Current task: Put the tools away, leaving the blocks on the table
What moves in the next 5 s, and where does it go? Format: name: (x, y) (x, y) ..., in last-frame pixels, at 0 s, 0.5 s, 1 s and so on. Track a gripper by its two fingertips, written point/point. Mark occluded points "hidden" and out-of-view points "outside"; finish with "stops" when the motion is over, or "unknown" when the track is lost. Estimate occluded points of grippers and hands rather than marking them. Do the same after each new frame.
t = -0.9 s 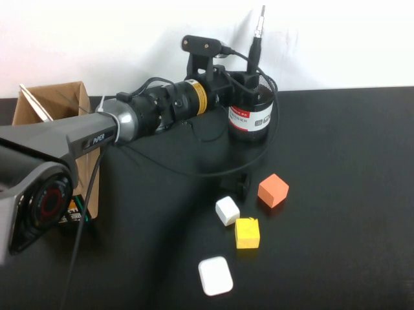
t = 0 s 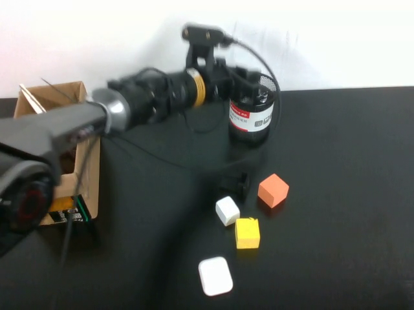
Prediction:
robot's left gripper: (265, 64)/(276, 68) outside (113, 72)/(113, 72) (73, 182)/(73, 182) (70, 184)/(70, 184) outside outside outside (2, 285)/(3, 285) stops

